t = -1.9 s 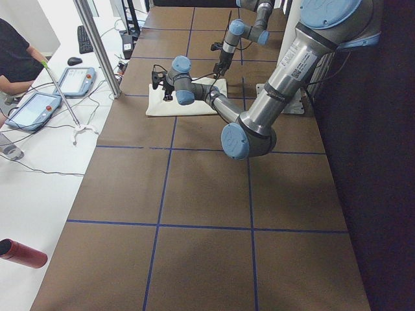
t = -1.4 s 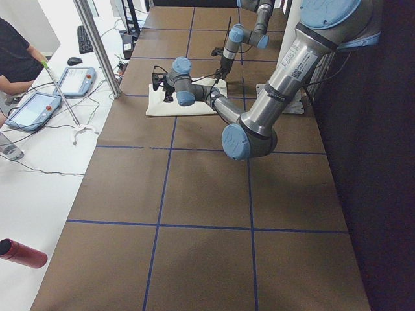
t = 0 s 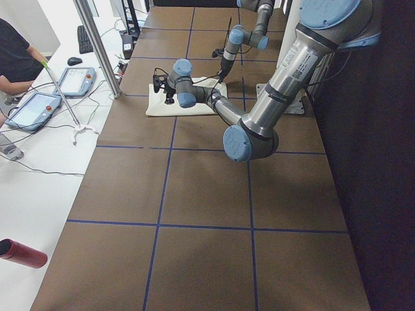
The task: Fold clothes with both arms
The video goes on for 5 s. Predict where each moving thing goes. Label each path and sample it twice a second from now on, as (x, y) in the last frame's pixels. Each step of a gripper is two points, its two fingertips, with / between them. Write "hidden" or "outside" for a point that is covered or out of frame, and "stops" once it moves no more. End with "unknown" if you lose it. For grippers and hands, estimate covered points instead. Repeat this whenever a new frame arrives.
cream cloth garment: (187, 97) (187, 97) (189, 96) (191, 96) (192, 96) (192, 95) (193, 95) (193, 95) (193, 95) (197, 94) (199, 94)
robot's left gripper: (166, 103)/(165, 93) (166, 104)/(165, 94) (172, 104)/(171, 94) (199, 104)/(197, 95) (222, 107)/(219, 99) (233, 113)/(228, 104) (237, 114)/(232, 107) (235, 113)/(233, 109) (234, 111)/(233, 111) (239, 99)/(238, 98) (241, 86)/(241, 86)
robot's right gripper: (219, 83)/(220, 82) (220, 83)/(220, 83) (221, 81)/(221, 81) (225, 79)/(226, 79) (226, 78)/(226, 78) (226, 78)/(227, 78) (226, 78)/(227, 78) (226, 78)/(227, 78) (226, 78)/(227, 78) (229, 76)/(229, 76) (228, 67)/(228, 67)

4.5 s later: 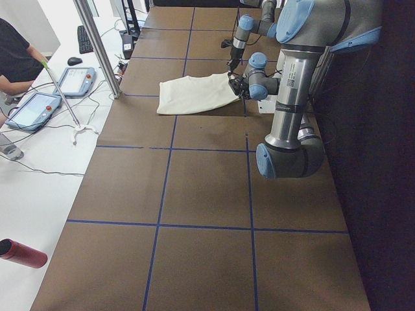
cream cloth garment: (197, 94) (199, 94) (199, 95) (195, 96) (190, 96) (188, 97) stops
robot's left gripper: (239, 98)/(239, 98) (241, 86)/(241, 86) (215, 89)/(215, 89) (196, 92)/(196, 92) (184, 98)/(184, 97) (174, 102)/(174, 102) (168, 102)/(167, 98) (174, 107)/(174, 106) (180, 109)/(180, 109) (187, 109)/(187, 109) (199, 105)/(199, 105)
robot's right gripper: (229, 76)/(229, 76) (228, 67)/(228, 67) (208, 66)/(209, 66) (198, 69)/(199, 69) (193, 74)/(193, 74) (186, 78)/(186, 78) (183, 80)/(183, 79) stops

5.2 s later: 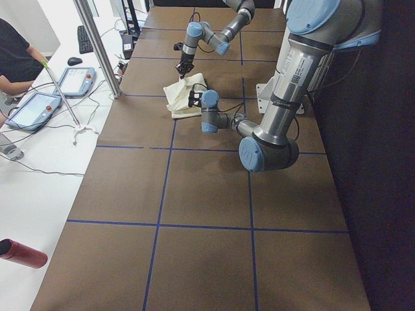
robot's left gripper: (204, 104)/(204, 104) (218, 105)/(218, 105) (225, 106)/(225, 106) (210, 96)/(210, 96) (201, 97)/(201, 97) (199, 105)/(199, 105) (202, 108)/(202, 108) (209, 109)/(209, 109) (198, 120)/(198, 120) (182, 149)/(182, 149) (167, 177)/(167, 177)
robot's right gripper: (182, 79)/(182, 79) (182, 79)/(182, 79) (178, 79)/(181, 79) (168, 74)/(179, 72) (175, 80)/(186, 77) (176, 80)/(187, 78) (175, 79)/(186, 76) (175, 76)/(185, 74) (181, 61)/(190, 58) (188, 43)/(193, 38) (196, 18)/(199, 14)

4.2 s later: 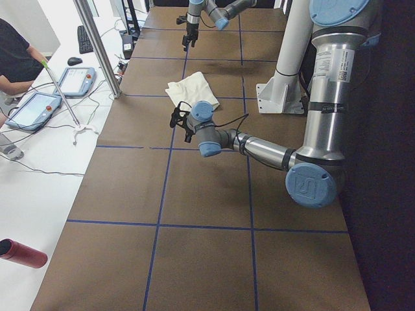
robot's left gripper: (189, 132)/(189, 132) (175, 161)/(175, 161) (165, 191)/(167, 189) (173, 212)/(183, 193) (176, 210)/(186, 190) (190, 213)/(197, 191) (190, 212)/(197, 191) (181, 211)/(187, 190) (174, 215)/(181, 195) (178, 217)/(184, 195) (182, 214)/(187, 192)
robot's right gripper: (185, 53)/(192, 49) (190, 31)/(194, 26) (204, 11)/(205, 6) (210, 5)/(211, 0) stops

